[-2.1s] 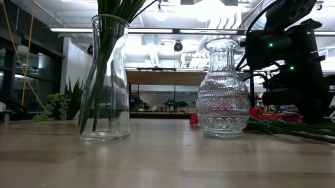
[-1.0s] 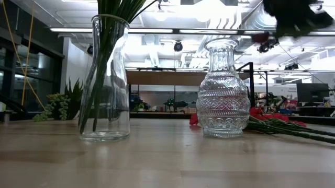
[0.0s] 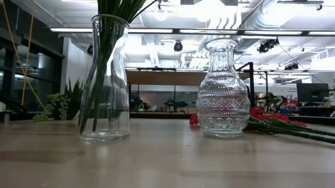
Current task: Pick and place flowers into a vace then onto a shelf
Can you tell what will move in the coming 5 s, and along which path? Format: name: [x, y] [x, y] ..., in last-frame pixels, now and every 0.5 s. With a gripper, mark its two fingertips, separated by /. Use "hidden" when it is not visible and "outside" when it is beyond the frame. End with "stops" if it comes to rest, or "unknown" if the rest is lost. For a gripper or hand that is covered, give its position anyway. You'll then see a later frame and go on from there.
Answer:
single red flower with leafy stem: hidden hidden hidden hidden [296, 5] [301, 14] [306, 22] [301, 23] [272, 16] [235, 10] [234, 14]

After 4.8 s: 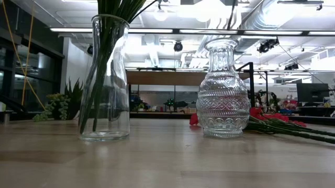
single red flower with leafy stem: [232, 13] [237, 16] [236, 18] [233, 24] [231, 34] [229, 43] [229, 46] [231, 45] stops

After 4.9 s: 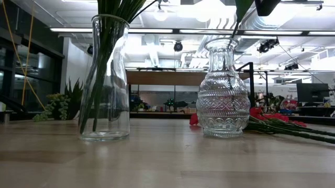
robot's right gripper: outside outside outside outside outside outside/[332, 13] outside/[333, 29] [326, 32]/[331, 54] [303, 82]/[315, 95] [294, 103]/[307, 113] [284, 122]/[298, 130]

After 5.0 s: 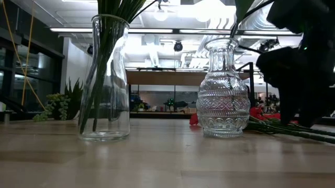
red flower bunch with green stem: [284, 122] [283, 123] [282, 122] [282, 121] [278, 101] [272, 48] hidden hidden hidden hidden hidden
robot's right gripper: [284, 122]/[298, 130] [276, 126]/[290, 132] [288, 131]/[291, 132] [306, 135]/[307, 135] [306, 106]/[306, 106] [280, 40]/[281, 40] [274, 0]/[274, 0] outside outside outside outside

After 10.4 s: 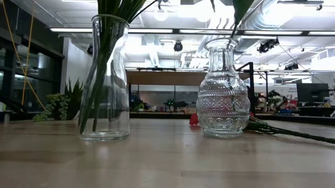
single red flower with leafy stem: [231, 44] [220, 48] [212, 50] [214, 50] stops
red flower bunch with green stem: [213, 5] [220, 3] [230, 4] hidden hidden hidden hidden hidden hidden [301, 11] [281, 3]

